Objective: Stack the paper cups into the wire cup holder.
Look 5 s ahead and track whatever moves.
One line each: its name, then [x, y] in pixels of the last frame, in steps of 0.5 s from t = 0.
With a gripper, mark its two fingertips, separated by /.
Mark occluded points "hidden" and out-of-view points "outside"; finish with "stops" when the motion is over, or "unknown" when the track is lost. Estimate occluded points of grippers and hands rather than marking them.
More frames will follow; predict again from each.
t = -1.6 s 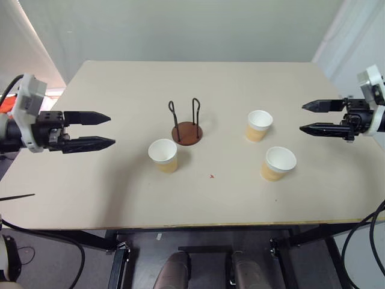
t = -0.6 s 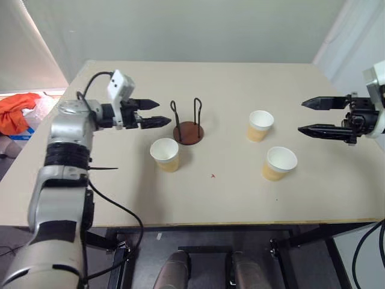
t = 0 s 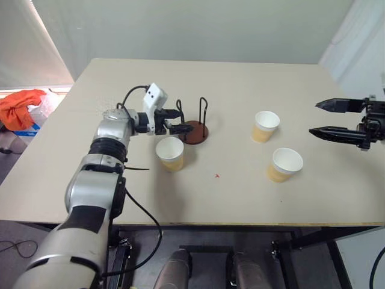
wire cup holder with wooden base: [193, 124] [203, 123] [212, 121] [228, 143] [229, 169] [227, 173] [226, 174] [224, 174] [222, 175] [220, 175] [219, 175]
white and tan paper cup: [285, 164] [286, 165] [288, 165] [287, 165] [284, 164] [285, 165] [285, 167] [283, 166] [280, 155] [267, 134] [231, 134]
white and tan paper cup: [170, 154] [172, 153] [174, 153] [173, 153] [174, 154] [173, 155] [171, 156] [168, 156] [166, 157] [164, 157] [162, 158]
left gripper: [183, 113]/[194, 128] [197, 113]/[204, 122] [212, 113]/[213, 116] [228, 135]/[229, 138] [233, 163]/[232, 166] [222, 162]/[221, 180] [197, 148]/[197, 179] [167, 129]/[167, 167] [155, 122]/[156, 163] [154, 124]/[156, 165] [149, 129]/[153, 167]
right gripper: [315, 105]/[309, 131] [317, 103]/[310, 129] [320, 100]/[311, 127] [306, 115]/[299, 141] [291, 131]/[285, 157] [287, 133]/[282, 159] [285, 141]/[281, 167] [282, 154]/[281, 180] [279, 156]/[277, 171] [271, 139]/[265, 146] [238, 136]/[234, 148]

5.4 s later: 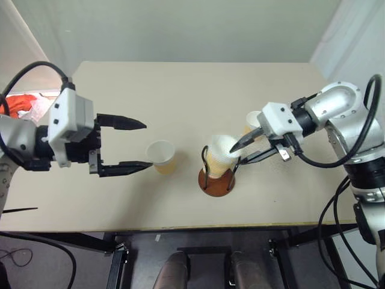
white and tan paper cup: [221, 156] [218, 167] [217, 167] [217, 167] [216, 167] [215, 166] [215, 166] [215, 166] [216, 167] [218, 166] [221, 166]
white and tan paper cup: [256, 126] [256, 126] [257, 126] [254, 123] [230, 126] [227, 135] [223, 146] [215, 161] [217, 161] [219, 161] [222, 161]
white and tan paper cup: [161, 157] [162, 157] [161, 158] [161, 157] [160, 157] [160, 156] [160, 156] [160, 156] [161, 156] [163, 155] [186, 127]
left gripper: [147, 127]/[153, 164] [149, 112]/[159, 147] [153, 103]/[166, 135] [149, 96]/[165, 127] [153, 119]/[162, 152] [153, 134]/[157, 171] [147, 136]/[151, 172] [140, 135]/[143, 169] [164, 148]/[159, 176] [168, 157]/[166, 173] [184, 133]/[185, 142]
right gripper: [229, 152]/[237, 164] [233, 135]/[241, 160] [247, 127]/[246, 146] [254, 123]/[248, 134] [237, 127]/[229, 142] [233, 138]/[227, 151] [223, 130]/[224, 151] [207, 110]/[215, 144] [208, 112]/[206, 141] [214, 116]/[211, 145] [268, 129]/[261, 162]

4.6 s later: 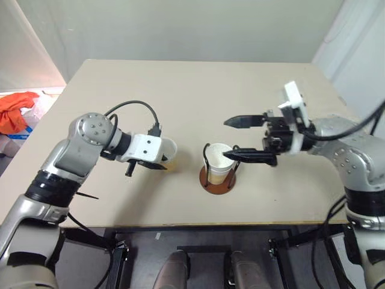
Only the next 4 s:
wire cup holder with wooden base: [218, 173] [221, 173] [225, 173] [229, 175] [229, 175] [230, 175] [228, 174] [223, 173] [223, 173]
white and tan paper cup: [218, 166] [221, 166] [225, 167] [230, 168] [230, 168] [231, 168] [230, 168] [224, 167] [223, 166]
white and tan paper cup: [219, 161] [222, 161] [226, 161] [231, 163] [231, 163] [232, 163] [231, 163] [226, 162] [224, 161]
white and tan paper cup: [164, 154] [192, 120] [218, 101] [236, 135] [239, 138] [236, 143] [233, 158] [227, 158] [226, 156]
left gripper: [167, 160]/[167, 169] [188, 126]/[190, 135] [209, 107]/[212, 116] [228, 140]/[228, 148] [232, 143]/[231, 150] [230, 145]/[226, 153] [227, 144]/[212, 161] [180, 139]/[172, 162] [130, 137]/[133, 158]
right gripper: [223, 123]/[222, 154] [279, 130]/[271, 164] [322, 136]/[309, 173] [318, 144]/[305, 181] [325, 159]/[313, 194] [325, 160]/[311, 195] [320, 158]/[307, 191] [297, 142]/[291, 171] [279, 126]/[277, 149]

